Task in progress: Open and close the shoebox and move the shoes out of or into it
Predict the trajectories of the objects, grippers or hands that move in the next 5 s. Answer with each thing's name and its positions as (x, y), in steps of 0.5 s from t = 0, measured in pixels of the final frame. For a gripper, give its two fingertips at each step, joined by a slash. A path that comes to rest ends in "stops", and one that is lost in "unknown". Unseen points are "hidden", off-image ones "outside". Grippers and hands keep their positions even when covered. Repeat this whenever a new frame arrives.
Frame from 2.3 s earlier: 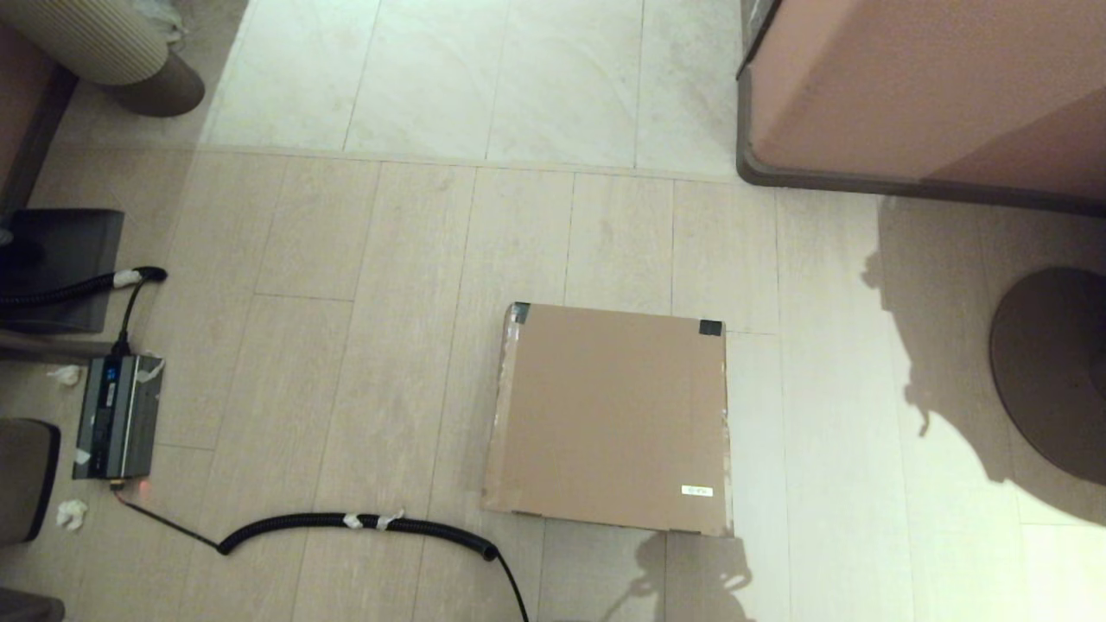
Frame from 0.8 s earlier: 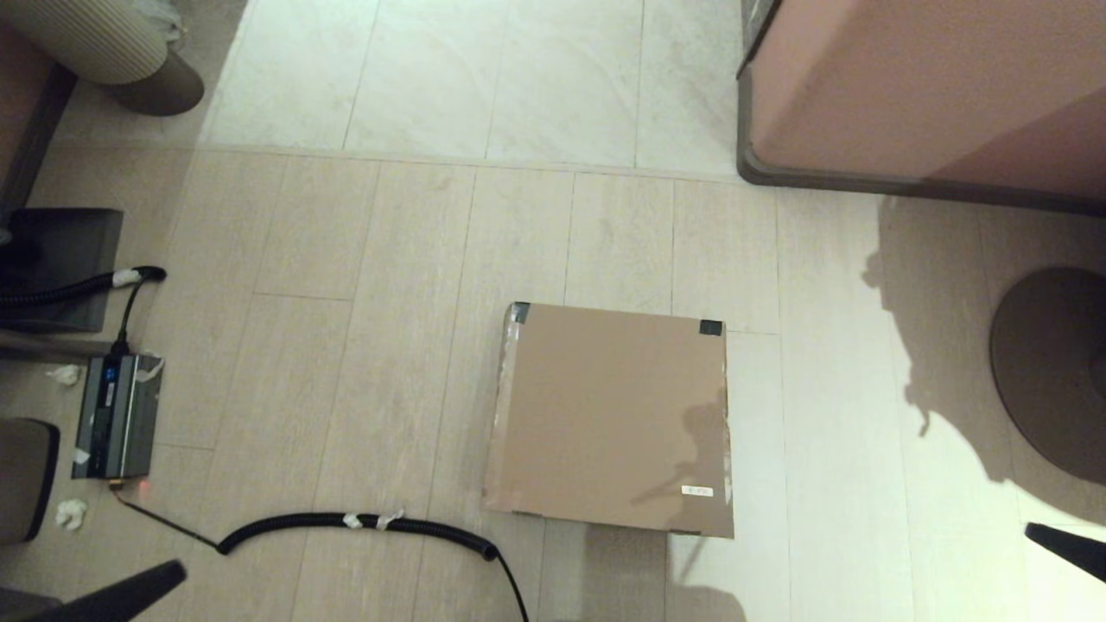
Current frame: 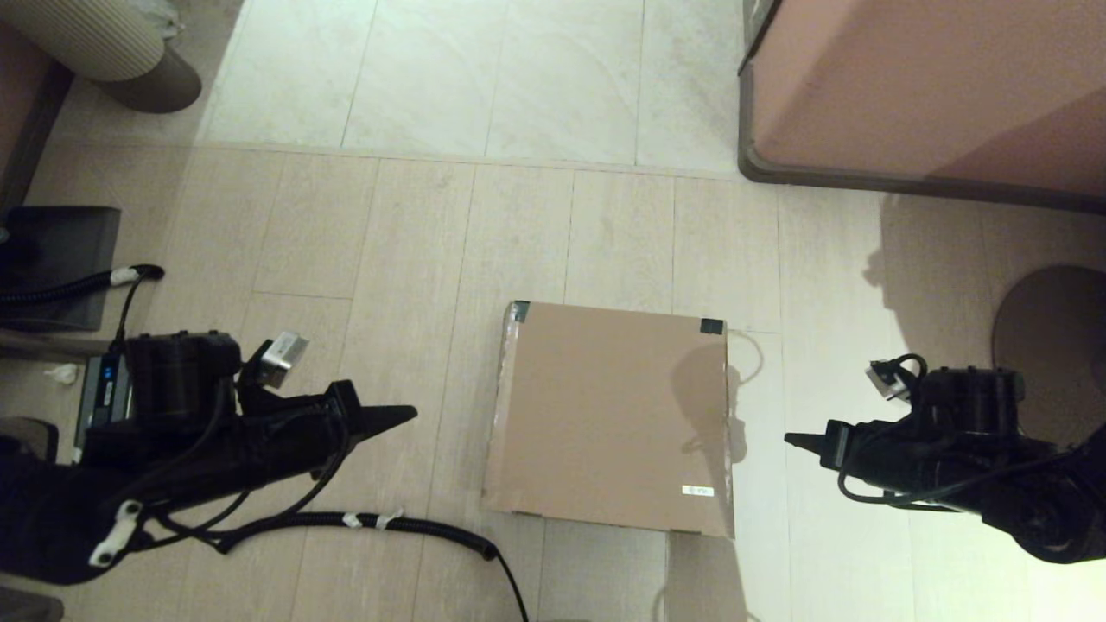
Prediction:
brown cardboard shoebox: (610, 418) (610, 418) (610, 418) (607, 419) (607, 419) (613, 417) (612, 408) (609, 400) (606, 374) (603, 348) (601, 336)
robot's left gripper: (404, 423)/(405, 422) (432, 420)/(434, 419) (451, 420)/(453, 419) (476, 432)/(478, 431) (471, 408)/(473, 407) (467, 375)/(468, 374) (458, 336)/(459, 334) (414, 324)/(415, 322) (449, 319)/(450, 317) (466, 316)/(468, 314) (365, 331)/(367, 330)
robot's right gripper: (786, 436)/(788, 437) (747, 455)/(749, 455) (723, 470)/(725, 470) (718, 475)/(719, 475) (723, 470)/(724, 470) (737, 448)/(738, 448) (745, 400)/(746, 401) (746, 353)/(747, 354) (746, 303)/(747, 304) (747, 285)/(748, 286) (703, 340)/(705, 340)

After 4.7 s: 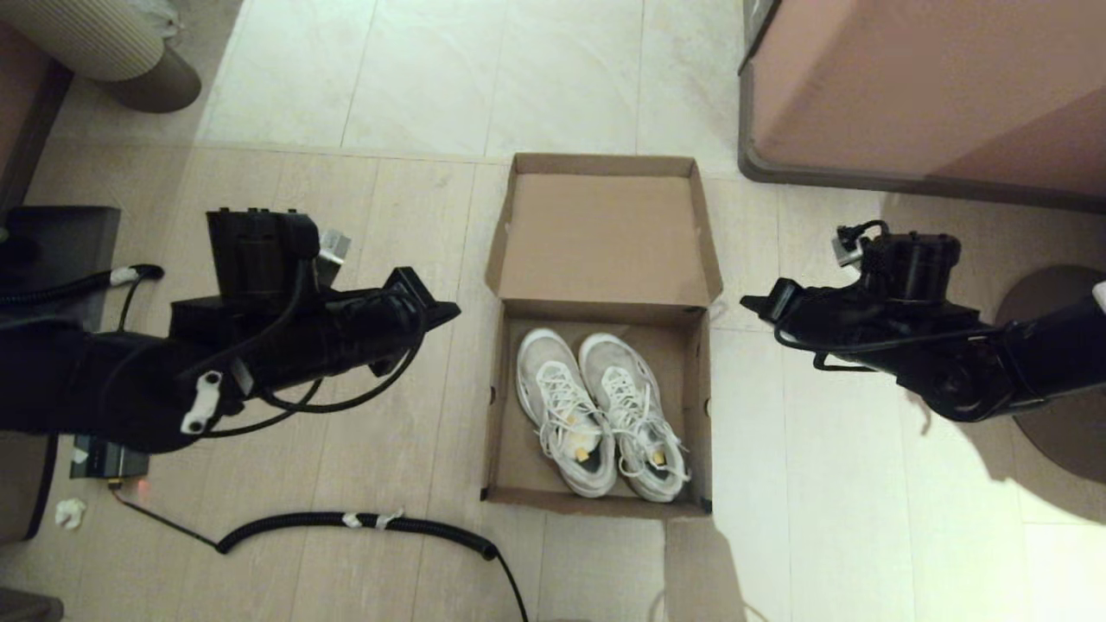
white sneaker: (565, 411) (565, 411) (565, 411) (565, 411) (565, 411) (564, 411) (566, 409) (577, 400) (612, 376) (697, 343) (793, 346)
white sneaker: (633, 416) (633, 416) (633, 416) (633, 416) (633, 416) (631, 416) (633, 417) (650, 419) (700, 401) (789, 379) (875, 386)
robot's left gripper: (450, 317)/(451, 316) (249, 359)/(250, 357) (173, 399)/(175, 397) (163, 396)/(165, 394) (156, 365)/(158, 363) (149, 359)/(151, 357) (143, 361)/(145, 359) (115, 346)/(117, 344) (98, 332)/(100, 329) (119, 272)/(120, 269) (139, 289)/(141, 287)
robot's right gripper: (741, 298)/(743, 299) (675, 377)/(677, 377) (632, 428)/(662, 425) (597, 465)/(653, 455) (582, 444)/(641, 437) (584, 445)/(634, 439) (597, 439)/(618, 436) (609, 419)/(626, 417) (636, 402)/(654, 400) (775, 331)/(794, 336) (890, 352)/(908, 359)

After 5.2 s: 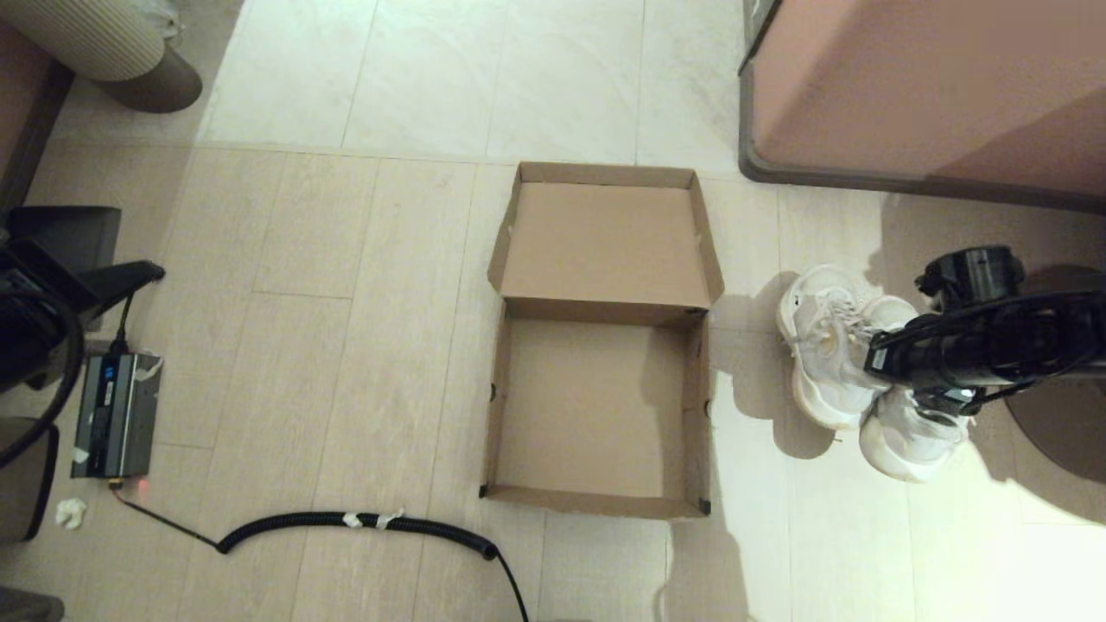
white sneaker: (831, 347) (806, 352) stops
white sneaker: (909, 389) (866, 392) stops
robot's left gripper: (149, 285)/(151, 283) (176, 294)/(178, 292) (183, 304)/(184, 302) (170, 330)/(172, 328) (151, 429)/(153, 427) (160, 424)/(163, 423) (261, 430)/(263, 430) (286, 458)/(288, 458) (366, 419)/(368, 419) (479, 398)/(481, 398) (529, 422)/(531, 422)
robot's right gripper: (871, 366)/(888, 372) (828, 387)/(850, 394) (821, 393)/(871, 407) (863, 364)/(934, 384) (1025, 383)/(1033, 386) (1089, 391)/(1094, 392) (1014, 365)/(1018, 366) (900, 380)/(903, 380) (734, 355)/(736, 355) (641, 388)/(643, 388) (646, 443)/(648, 442)

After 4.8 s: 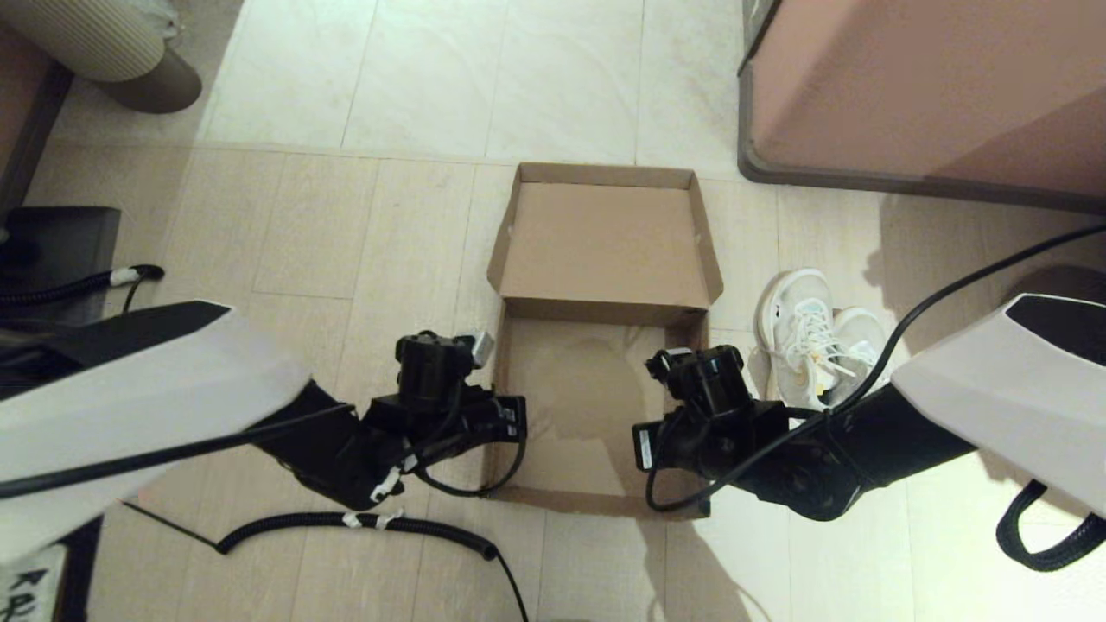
brown cardboard shoebox: (601, 340) (601, 340) (601, 340) (598, 352) (594, 363) stops
robot's left gripper: (517, 409)/(519, 409) (540, 445)/(542, 446) (536, 488)/(538, 488) (531, 535)/(533, 536) (532, 550)/(534, 550) (541, 499)/(543, 499) (527, 527)/(529, 528) (522, 548)/(524, 549) (527, 549)/(529, 549) (533, 465)/(536, 466) (469, 281)/(471, 280)
robot's right gripper: (642, 430)/(644, 429) (647, 458)/(650, 457) (662, 489)/(664, 488) (674, 531)/(676, 531) (684, 531)/(686, 530) (675, 499)/(678, 498) (681, 526)/(683, 525) (696, 556)/(699, 555) (698, 552)/(700, 552) (704, 461)/(706, 461) (791, 307)/(794, 308)

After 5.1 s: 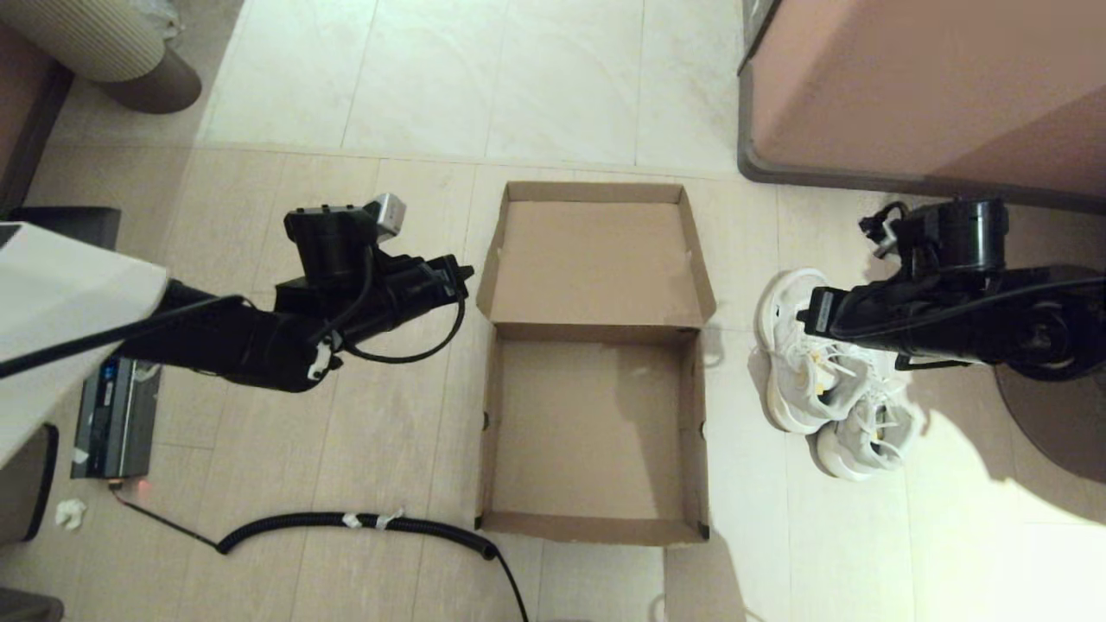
brown cardboard shoebox: (594, 363) (594, 363) (594, 363) (602, 376) (615, 398) (619, 406) (619, 405) (619, 399) (619, 386) (619, 368) (616, 346)
robot's left gripper: (469, 277)/(471, 276) (497, 289)/(498, 289) (526, 316)/(528, 316) (548, 346)/(549, 346) (584, 385)/(586, 386) (582, 382)/(584, 383) (581, 373)/(582, 373) (582, 370)/(583, 370) (584, 366)/(586, 367) (589, 362)/(591, 362) (594, 358)/(595, 359)
robot's right gripper: (796, 312)/(798, 313) (757, 293)/(758, 293) (720, 285)/(721, 286) (691, 287)/(692, 289) (699, 294)/(699, 295) (721, 284)/(721, 286) (716, 310)/(716, 311) (701, 314)/(701, 315) (708, 311)/(707, 312) (701, 310)/(700, 311) (696, 296)/(696, 298)

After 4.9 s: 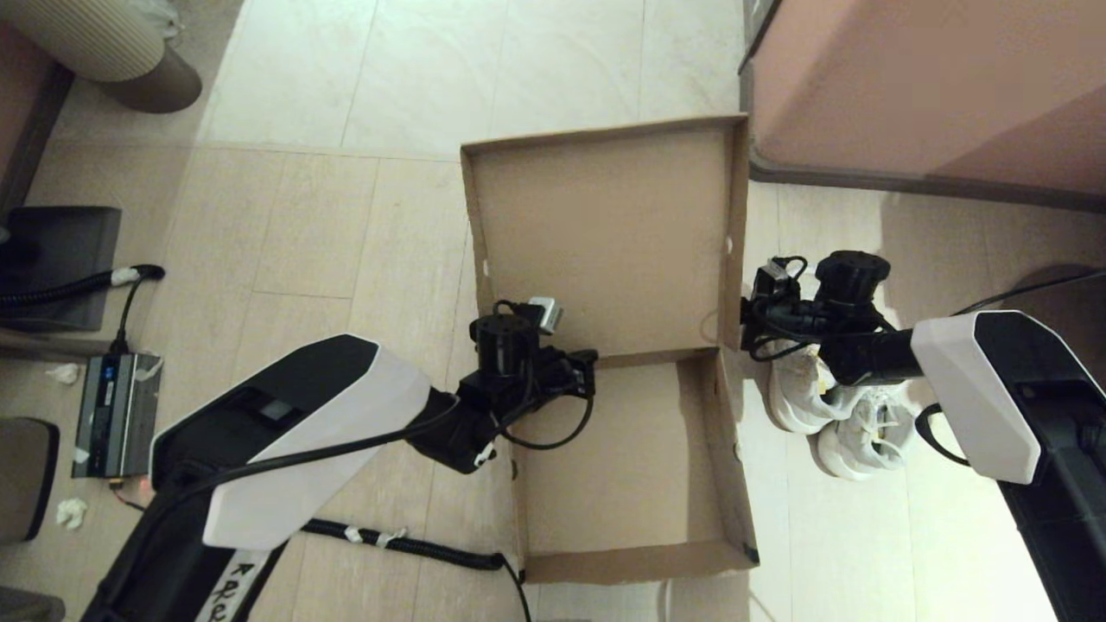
brown cardboard shoebox: (617, 347) (614, 336) (622, 354) (623, 352) (624, 349) (625, 348) (621, 357) (622, 366) (623, 382) (624, 400) (622, 437)
robot's left gripper: (593, 360)/(595, 360) (594, 353)/(596, 353) (606, 359)/(608, 359) (615, 362)/(617, 363) (617, 323)/(619, 323) (597, 187)/(599, 187) (570, 83)/(573, 82) (453, 144)/(455, 143) (488, 221)/(490, 221) (495, 263)/(496, 263) (507, 298)/(508, 297)
robot's right gripper: (695, 299)/(695, 301) (708, 280)/(707, 282) (708, 283)/(708, 285) (713, 268)/(712, 270) (718, 244)/(717, 246) (718, 235)/(717, 237) (707, 240)/(707, 242) (718, 247)/(717, 249) (733, 266)/(732, 268) (735, 282)/(734, 284) (739, 318)/(739, 320)

